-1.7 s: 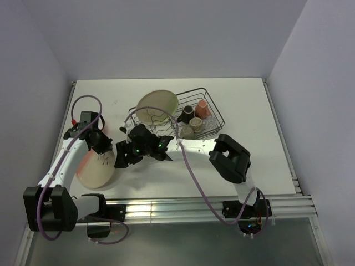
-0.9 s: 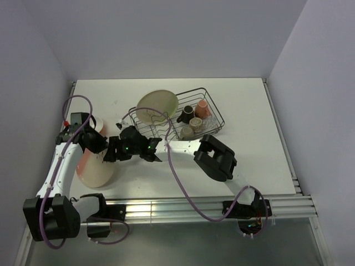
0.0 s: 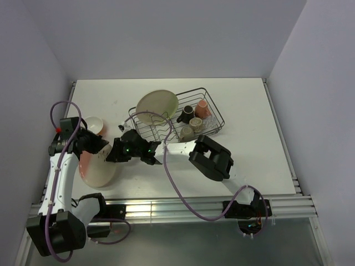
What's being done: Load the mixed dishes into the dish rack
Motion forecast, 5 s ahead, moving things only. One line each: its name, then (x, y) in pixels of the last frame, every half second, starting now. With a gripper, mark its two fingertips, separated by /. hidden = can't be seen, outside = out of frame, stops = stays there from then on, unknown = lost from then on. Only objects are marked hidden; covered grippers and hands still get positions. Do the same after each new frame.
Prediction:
pink and cream plate: (98, 165) (97, 160) (106, 143) (151, 88) (166, 93) (164, 101) (164, 110) (163, 111) (162, 115) stops
robot's left gripper: (107, 142)/(107, 142) (89, 135)/(97, 119) (65, 111)/(77, 97) (68, 111)/(81, 99) (77, 121)/(90, 110) (84, 129)/(96, 118) (86, 131)/(97, 119) (86, 132)/(98, 120) (87, 132)/(99, 121) (90, 135)/(101, 123) (95, 142)/(102, 127)
robot's right gripper: (107, 160)/(109, 160) (108, 161)/(110, 160) (108, 137)/(109, 136) (160, 79)/(161, 77) (168, 87)/(169, 84) (165, 96)/(164, 93) (163, 105)/(162, 103) (162, 107)/(161, 104) (160, 112)/(159, 109) (159, 113)/(158, 110) (158, 115)/(155, 107)

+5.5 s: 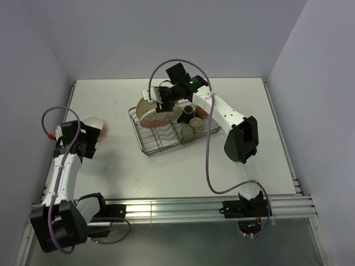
orange bowl with white interior: (93, 127) (93, 127) (94, 127) (96, 124) (109, 119) (134, 128) (145, 129) (146, 128) (149, 126) (155, 120) (167, 118)
robot's left gripper: (94, 148)/(99, 132) (92, 150)/(96, 134) (91, 143)/(95, 128) (94, 137)/(95, 135) (102, 116)/(102, 115) (139, 131)/(139, 131) (146, 131)/(146, 131) (148, 129)/(148, 129) (149, 130)/(150, 129) (146, 131)/(149, 129) (132, 125)/(139, 123)
robot's right gripper: (157, 112)/(153, 100) (160, 102)/(159, 88) (172, 126)/(171, 113) (178, 135)/(177, 121) (169, 134)/(168, 123) (148, 129)/(157, 117) (148, 125)/(164, 117) (142, 132)/(155, 125) (144, 132)/(153, 126) (152, 122)/(161, 117) (165, 124)/(173, 116)

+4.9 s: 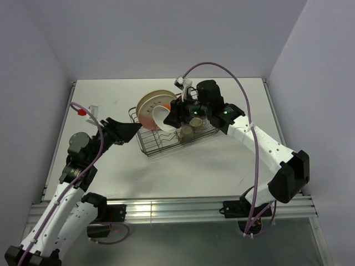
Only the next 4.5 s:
orange bowl with white interior: (166, 118) (174, 117) (168, 123) (168, 128) (167, 131) stops
robot's left gripper: (134, 125)/(141, 123) (125, 132)/(134, 129) (123, 135)/(133, 132) (124, 136)/(133, 133) (123, 136)/(133, 133) (123, 138)/(133, 134) (123, 138)/(132, 134) (122, 138)/(132, 134) (121, 138)/(133, 134) (112, 134)/(126, 128)
robot's right gripper: (163, 122)/(171, 114) (172, 125)/(177, 113) (170, 128)/(169, 115) (169, 130)/(165, 118) (168, 133)/(163, 121) (169, 134)/(162, 118) (169, 136)/(163, 120) (168, 140)/(163, 123) (166, 132)/(163, 112) (209, 106)/(227, 95)

